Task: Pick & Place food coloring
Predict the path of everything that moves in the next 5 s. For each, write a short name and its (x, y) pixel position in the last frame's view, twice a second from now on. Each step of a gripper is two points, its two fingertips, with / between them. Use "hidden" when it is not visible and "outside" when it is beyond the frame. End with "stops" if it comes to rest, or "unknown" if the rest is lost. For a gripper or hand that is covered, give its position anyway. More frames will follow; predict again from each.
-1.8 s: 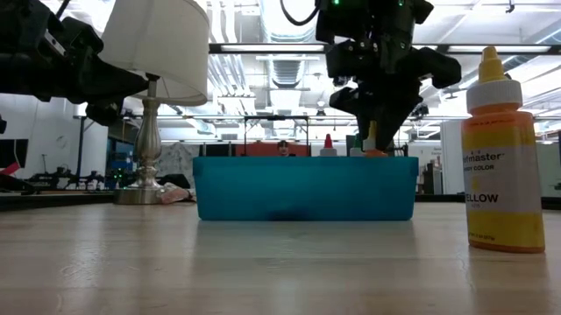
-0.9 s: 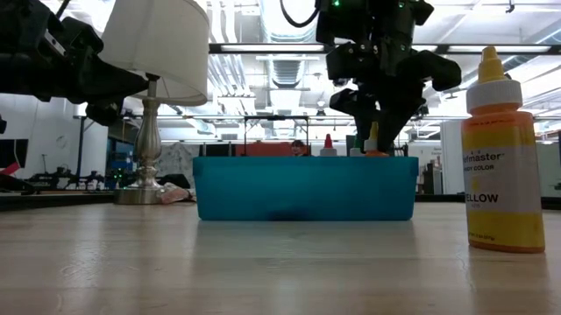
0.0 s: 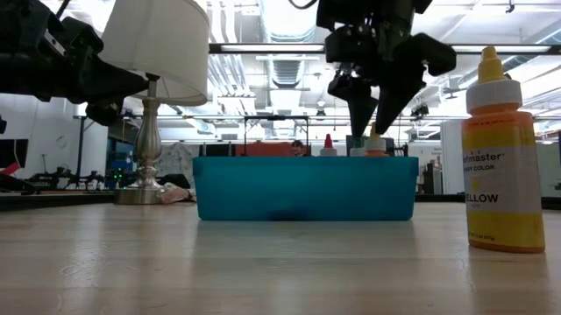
robot's right gripper: (378, 136)/(357, 140) (372, 100)/(352, 107) (384, 53)/(362, 66) (410, 16)/(379, 38) outside/(412, 2) outside outside outside/(464, 45) (554, 79)/(460, 95) (540, 102)/(454, 114) (514, 104)/(475, 110)

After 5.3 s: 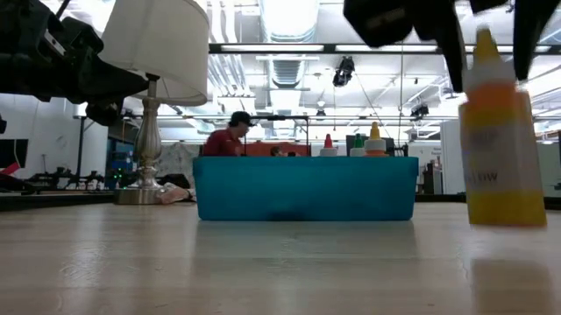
yellow food coloring bottle: (500, 134) (374, 39) (364, 71) (354, 103) (344, 131) (339, 146) (335, 154) (331, 162) (328, 169) stops
robot's right gripper: (513, 89)/(475, 96) outside/(376, 2) (338, 45)/(327, 51) (335, 75)/(327, 80) (354, 99)/(343, 102) (346, 116)/(335, 119) (337, 135)/(327, 136) (336, 144)/(324, 145) (341, 142)/(319, 144) (338, 106)/(317, 110) (360, 51)/(334, 63)

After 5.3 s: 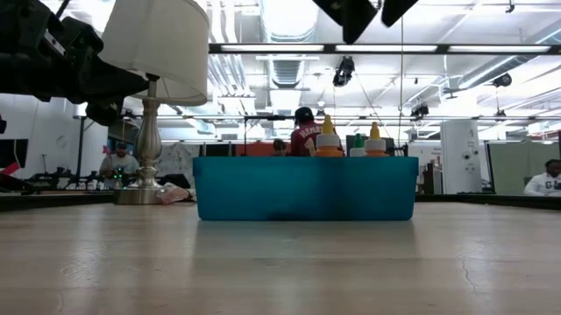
dark red food coloring bottle: hidden hidden hidden hidden hidden hidden hidden hidden hidden (536, 14) (421, 22)
robot's right gripper: (381, 29)/(348, 45) outside outside outside outside outside outside outside outside outside outside

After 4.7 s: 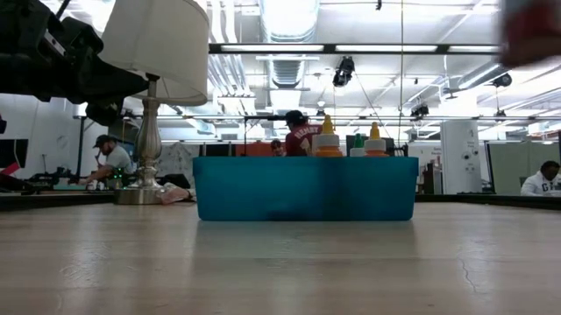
dark red food coloring bottle: (536, 14) (359, 37) (299, 69) (288, 96) (287, 115) (287, 135) (286, 154) (282, 163) (284, 169) (284, 173) (282, 174)
robot's right gripper: outside outside/(367, 4) (303, 44)/(299, 49) (294, 69)/(290, 72) (291, 93)/(288, 95) (292, 106)/(289, 108) (290, 130)/(286, 131) (286, 141)/(281, 141) (291, 152)/(287, 152) (293, 153)/(284, 153) (289, 140)/(279, 140)

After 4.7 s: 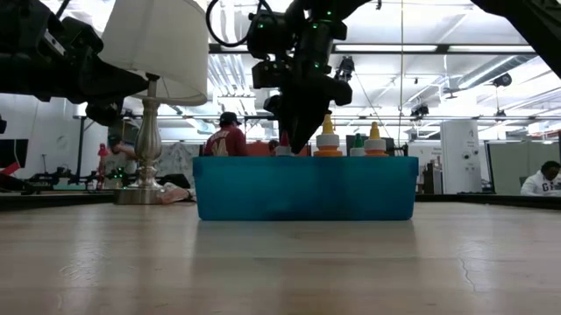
robot's right gripper: (294, 153)/(283, 153) (284, 128)/(274, 129) (291, 53)/(286, 59) (319, 18)/(319, 18) (365, 39)/(365, 40) (406, 70)/(406, 70) (425, 81)/(425, 81) (435, 88)/(435, 88) (437, 92)/(437, 92) stops

